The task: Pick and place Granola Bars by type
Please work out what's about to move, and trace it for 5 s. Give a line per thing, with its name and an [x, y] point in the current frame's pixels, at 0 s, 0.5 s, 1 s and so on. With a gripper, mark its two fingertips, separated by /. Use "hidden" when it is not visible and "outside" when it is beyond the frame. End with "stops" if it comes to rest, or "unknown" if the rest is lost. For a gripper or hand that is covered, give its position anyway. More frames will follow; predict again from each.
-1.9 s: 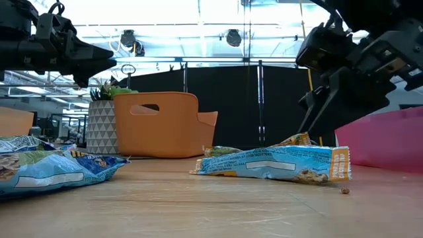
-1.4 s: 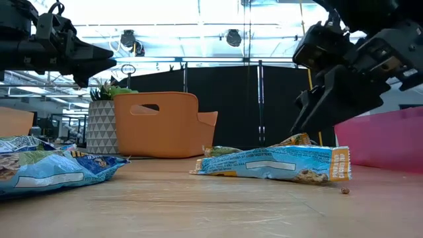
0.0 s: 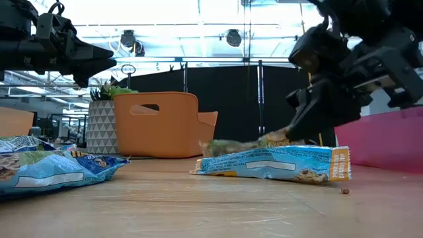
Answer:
green and orange granola bar: [254, 145] [263, 141] [286, 114] [314, 99] [358, 104] hidden hidden hidden hidden hidden hidden
robot's right gripper: [288, 140]/[288, 140] [287, 138]/[287, 138] [315, 106]/[315, 106] [338, 89]/[338, 89] [373, 85]/[373, 85] outside outside outside outside [403, 132]/[400, 135] [380, 118]/[372, 127]

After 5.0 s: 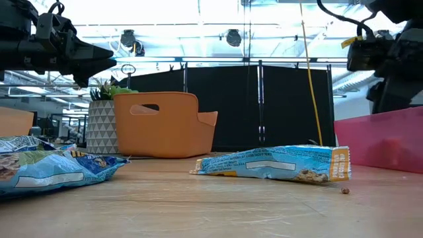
robot's right gripper: [380, 118]/[372, 127] [350, 114]/[337, 123] [320, 81]/[309, 88] [271, 61]/[261, 67] [252, 67]/[242, 71] [282, 85]/[267, 91] [295, 97]/[292, 98] [293, 111]/[293, 111] [312, 148]/[312, 148] [353, 148]/[353, 148] [339, 140]/[332, 145]

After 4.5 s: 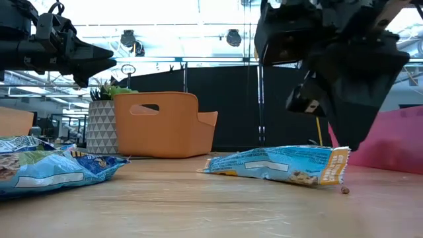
light blue and orange granola bar: [278, 165] [278, 165] [278, 165] [274, 165] [273, 140] [293, 100] [317, 81] [337, 77] [357, 72] hidden hidden
robot's right gripper: [353, 148]/[353, 148] [339, 140]/[332, 145] [323, 146]/[306, 171] [313, 168]/[309, 171] [311, 164]/[311, 164] [313, 95]/[313, 95] [338, 85]/[338, 85] [343, 75]/[343, 75] [367, 68]/[367, 68] outside outside

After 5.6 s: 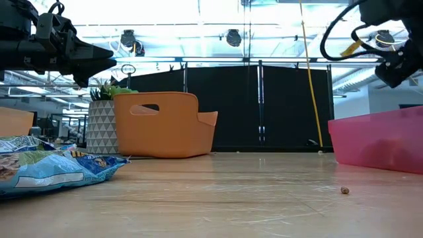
robot's left gripper: [117, 62]/[113, 55] [117, 62]/[113, 55] [117, 62]/[113, 55] [117, 62]/[113, 55] [117, 62]/[113, 55] [117, 62]/[113, 55] [117, 62]/[113, 55] [117, 62]/[113, 55] [117, 59]/[113, 51] [117, 55]/[113, 45] [116, 61]/[112, 51]
robot's right gripper: outside outside outside outside outside outside/[422, 106] [338, 41]/[326, 46] [348, 35]/[337, 40] [352, 49]/[341, 54] [354, 54]/[342, 59] [338, 63]/[330, 67]

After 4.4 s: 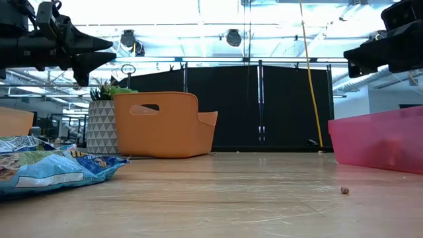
white and blue granola bar: [58, 151] [58, 151] [58, 151] [58, 151] [58, 151] [58, 151] [58, 151] [58, 151] [57, 151] [58, 150] [66, 135]
robot's left gripper: [117, 55]/[113, 45] [117, 62]/[114, 52] [128, 31]/[125, 28] [153, 63]/[153, 63] [118, 85]/[118, 85] [91, 112]/[93, 110] [87, 120]/[88, 111] [61, 126]/[49, 112] [55, 166]/[51, 160] [55, 169]/[53, 166] [112, 129]/[112, 128]
robot's right gripper: [359, 49]/[345, 55] [338, 63]/[330, 67] stops

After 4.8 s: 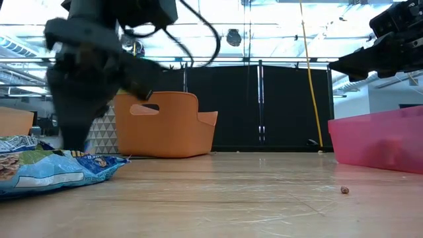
white and blue granola bar: [61, 147] [73, 116] [86, 85] hidden hidden hidden hidden hidden hidden hidden hidden
robot's left gripper: [73, 157]/[73, 157] [126, 85]/[126, 85] [125, 60]/[125, 60] [120, 51]/[120, 50] outside [41, 3]/[41, 2] outside outside outside outside [104, 65]/[106, 56]

